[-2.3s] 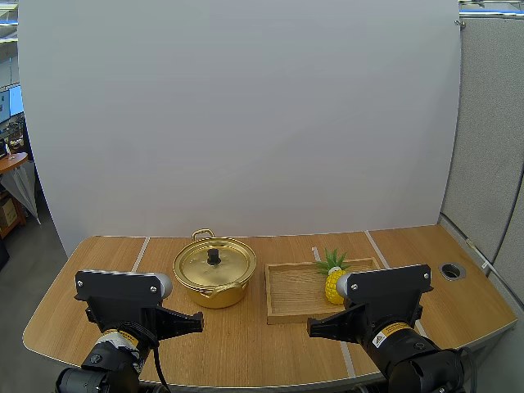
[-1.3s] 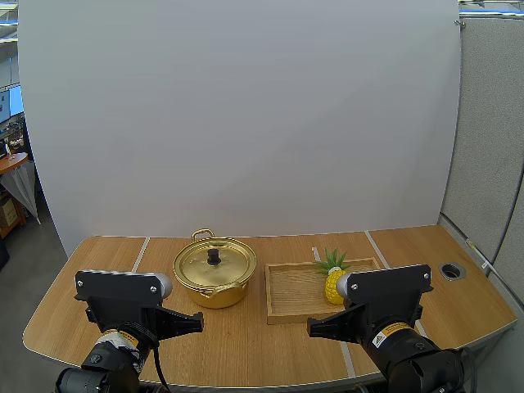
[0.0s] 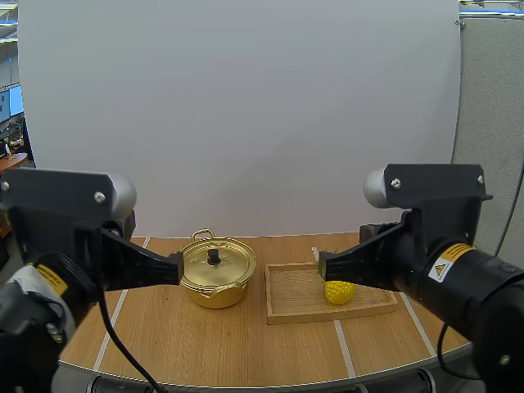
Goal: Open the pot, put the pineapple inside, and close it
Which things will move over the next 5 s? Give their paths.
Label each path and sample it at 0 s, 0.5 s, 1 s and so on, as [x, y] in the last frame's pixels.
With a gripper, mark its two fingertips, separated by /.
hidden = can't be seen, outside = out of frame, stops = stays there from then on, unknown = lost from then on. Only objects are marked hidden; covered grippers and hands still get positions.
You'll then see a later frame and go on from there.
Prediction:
gold pot lid: [215, 263] [215, 263] [215, 263] [215, 263] [215, 263] [215, 263] [214, 252] [214, 239] [213, 225] [205, 175] [196, 116]
robot's left gripper: [134, 211]/[134, 211] [157, 203]/[157, 203] [188, 207]/[188, 207] [191, 227]/[194, 227] [187, 212]/[220, 227] [203, 222]/[229, 238] [205, 234]/[229, 249] [212, 239]/[222, 244] [212, 216]/[222, 221] [199, 91]/[212, 97] [176, 8]/[192, 14]
robot's right gripper: [367, 226]/[367, 226] [370, 235]/[370, 235] [354, 240]/[354, 240] [346, 249]/[351, 249] [326, 250]/[370, 248] stops

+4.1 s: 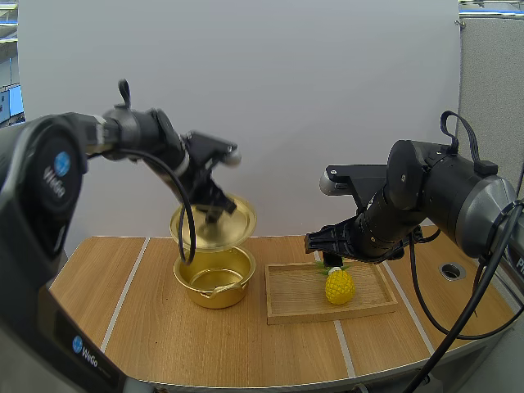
gold pot lid: [213, 223] [203, 163] [194, 104] [184, 45] stops
yellow toy pineapple: [337, 279] [337, 279] [337, 279] [337, 279] [337, 279] [337, 279] [337, 279] [337, 279] [337, 279] [337, 271] [300, 203]
robot's left gripper: [212, 201]/[222, 206] [196, 77]/[209, 83] [176, 8]/[191, 13] stops
robot's right gripper: [326, 251]/[370, 249] [325, 251]/[368, 249] [324, 249]/[368, 247] [323, 259]/[364, 257] [321, 265]/[360, 260] [327, 268]/[364, 264] [322, 264]/[358, 261] [320, 278]/[355, 276] [320, 288]/[354, 285] [321, 283]/[352, 281] [282, 213]/[315, 206]

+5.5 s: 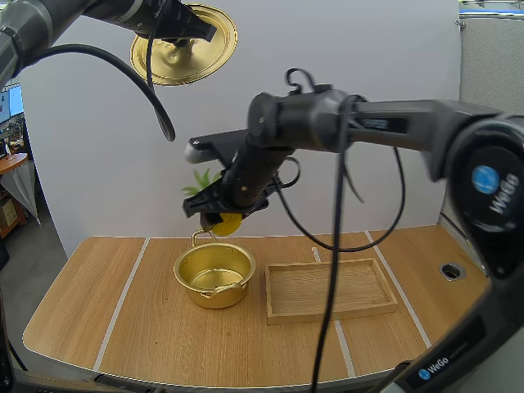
yellow toy pineapple: [217, 205] [217, 228] [216, 251] [216, 269] [215, 272] stops
robot's right gripper: [205, 217]/[237, 207] [200, 250]/[229, 240] [203, 272]/[231, 261] [205, 277]/[233, 266] [205, 280]/[233, 269] [197, 241]/[231, 229] [212, 213]/[252, 199] [249, 263]/[291, 243] [288, 285]/[328, 264] [311, 276]/[311, 276] [312, 276]/[312, 276]

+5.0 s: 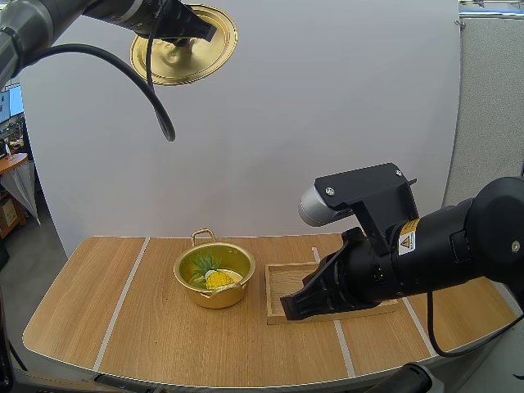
gold pot lid: [184, 45] [189, 75] [207, 135] [211, 241] [211, 251] [215, 257] [215, 260] stops
robot's left gripper: [175, 8]/[191, 13] [182, 40]/[197, 46] [204, 107]/[216, 112] [212, 215]/[221, 220] [210, 228]/[219, 234] [215, 227]/[223, 233] [215, 238]/[224, 243] [213, 244]/[222, 248] [210, 243]/[232, 254] [200, 185]/[225, 203] [172, 113]/[210, 143]

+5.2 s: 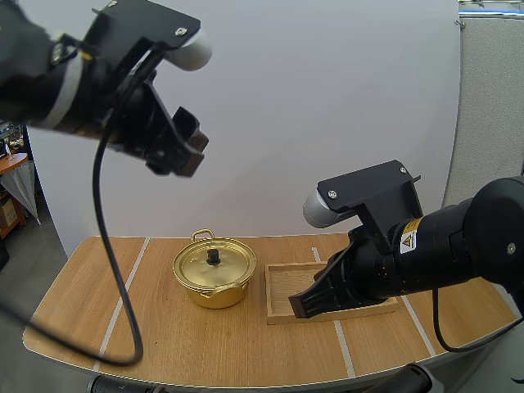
robot's left gripper: [161, 103]/[206, 136] [181, 213]/[182, 213] [156, 168]/[156, 169] [143, 153]/[143, 153] [132, 204]/[132, 204] [147, 242]/[147, 242] [163, 275]/[163, 275] [161, 281]/[161, 281] stops
robot's right gripper: [323, 272]/[323, 272] [326, 267]/[326, 267] [348, 228]/[348, 228] [366, 180]/[366, 180] [356, 228]/[356, 228] [350, 258]/[350, 258] [345, 292]/[345, 292] stops

